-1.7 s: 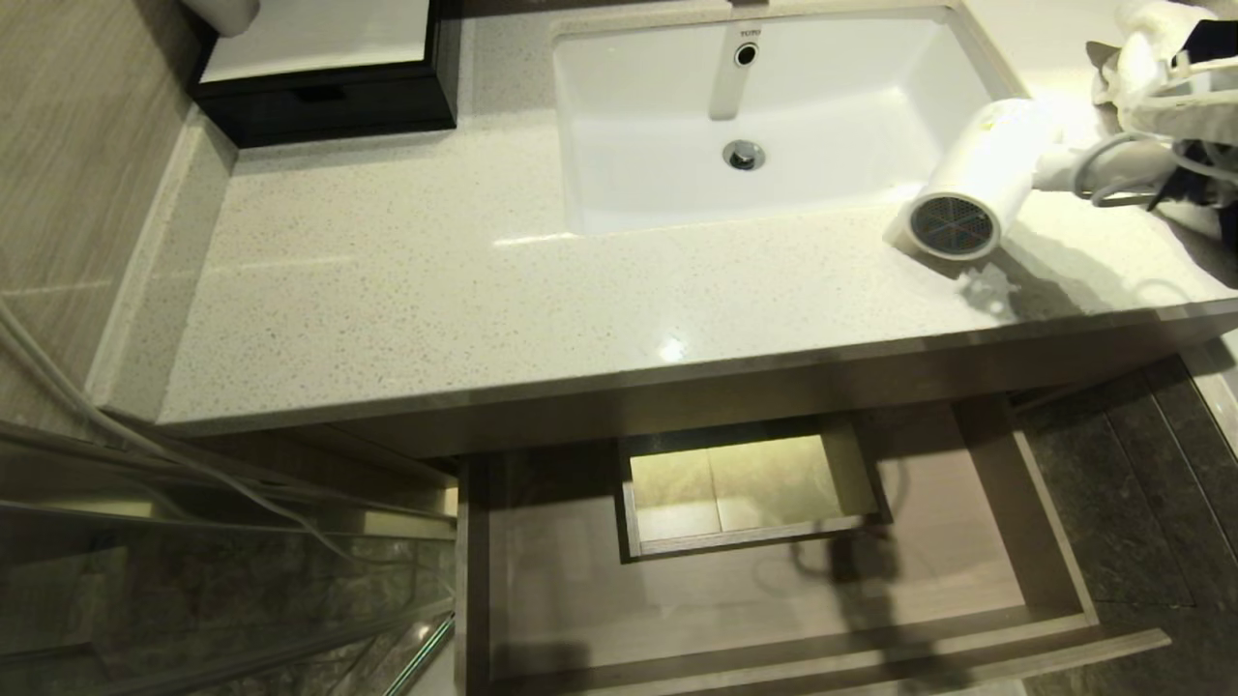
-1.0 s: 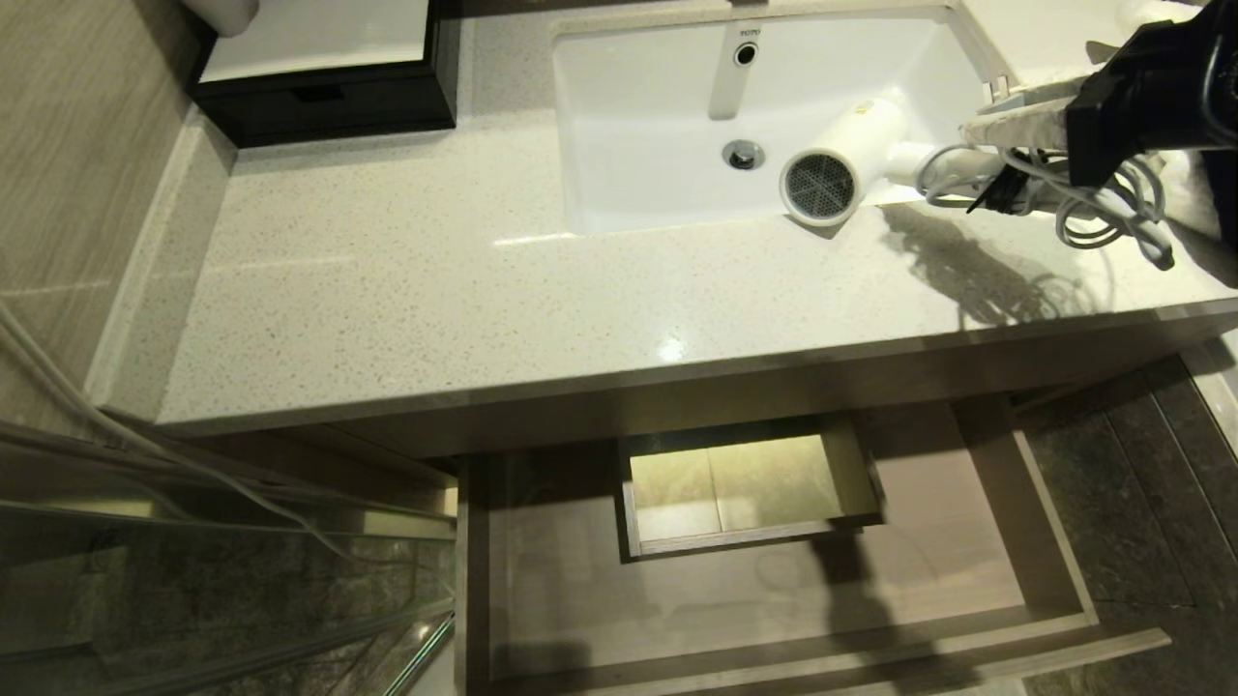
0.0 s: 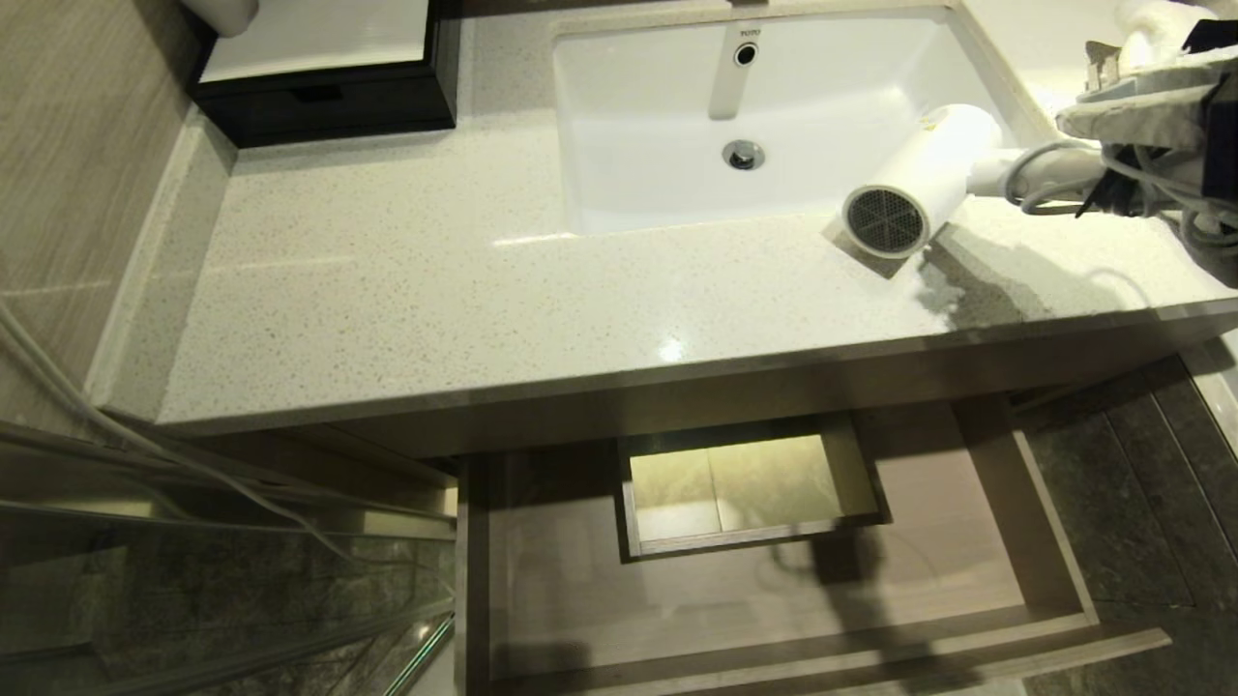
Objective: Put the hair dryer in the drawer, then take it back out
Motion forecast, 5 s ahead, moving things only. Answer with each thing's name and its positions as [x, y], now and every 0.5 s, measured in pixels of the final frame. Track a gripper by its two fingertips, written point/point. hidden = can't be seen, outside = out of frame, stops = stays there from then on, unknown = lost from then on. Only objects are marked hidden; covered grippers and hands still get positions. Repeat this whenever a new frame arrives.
white hair dryer with cord: [971, 182] [981, 199] [991, 217] [1000, 228] [1004, 228] [1006, 228] [1006, 226] [995, 204] [963, 146] [935, 93] [924, 52]
wooden vanity drawer: [760, 555] [760, 555] [760, 555] [760, 555] [760, 555] [760, 555] [760, 555] [758, 544] [750, 508] [744, 461] [740, 420]
robot's right gripper: [1048, 126]/[1071, 102] [1068, 214]/[1090, 192] [1054, 252]/[1075, 232] [1053, 253]/[1080, 229] [1051, 247]/[1111, 194] [1115, 211]/[1174, 161] outside outside outside outside outside

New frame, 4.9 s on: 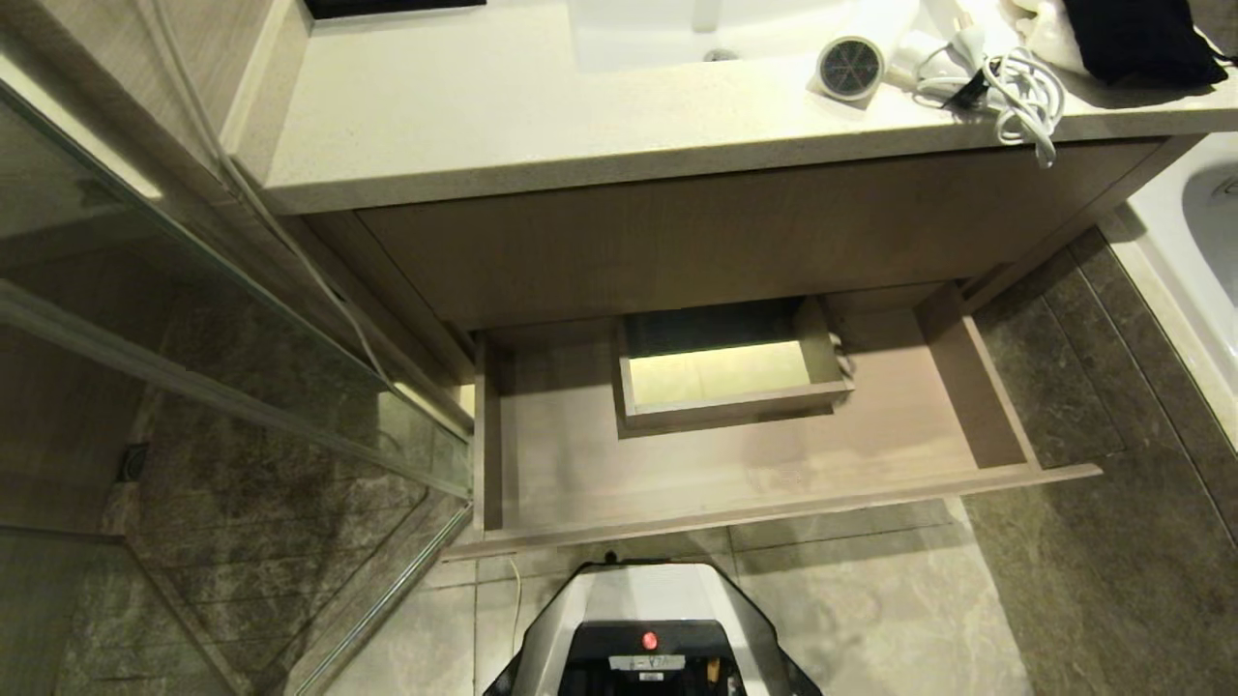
white hair dryer with cord: [913, 54] [998, 38] [1084, 22] hidden hidden hidden hidden hidden hidden hidden hidden
wooden vanity drawer: [739, 421] [744, 412] [750, 403] [762, 399] [782, 406] [822, 440] [853, 469] [821, 464] [789, 458] [768, 454] [768, 454]
robot's right gripper: outside outside outside outside outside outside outside outside outside outside [1201, 610]/[1203, 608]

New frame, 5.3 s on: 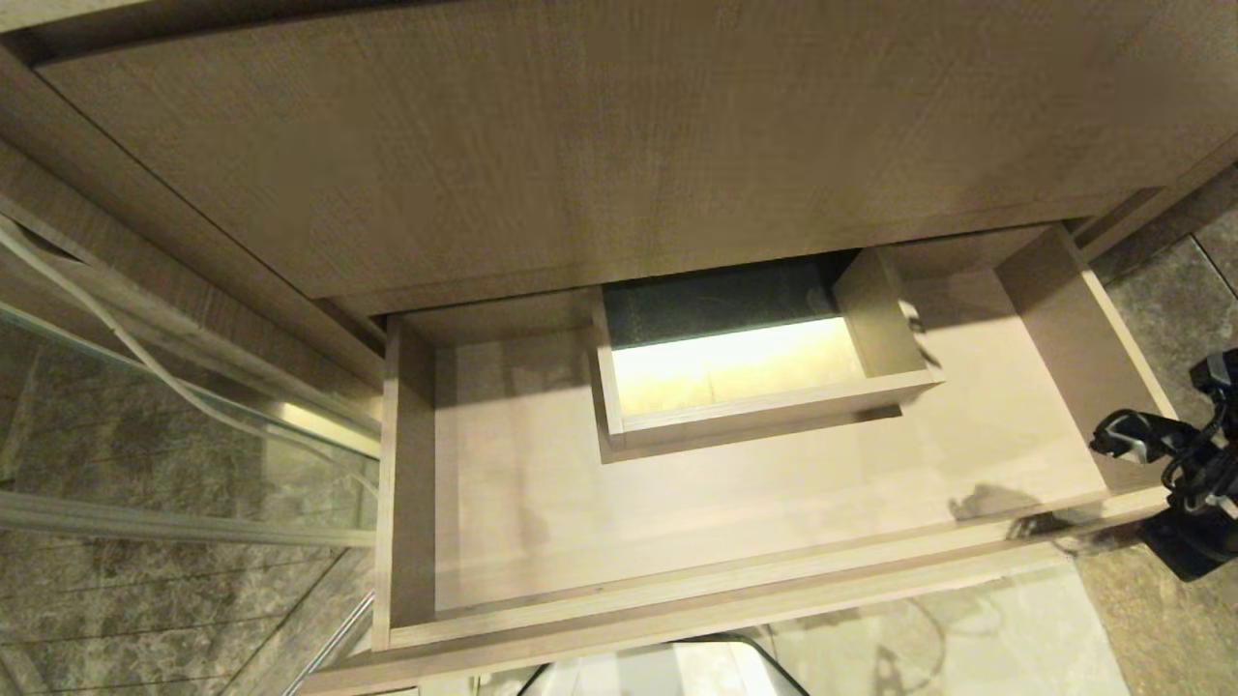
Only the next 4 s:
wooden vanity drawer: [768, 454] [759, 406] [736, 331] [731, 296] stops
robot's right gripper: [1157, 566]/[1159, 565] [1126, 480]/[1129, 479] [1122, 297]/[1125, 296] [1139, 337]/[1142, 337] [1210, 391]/[1214, 390] outside outside stops

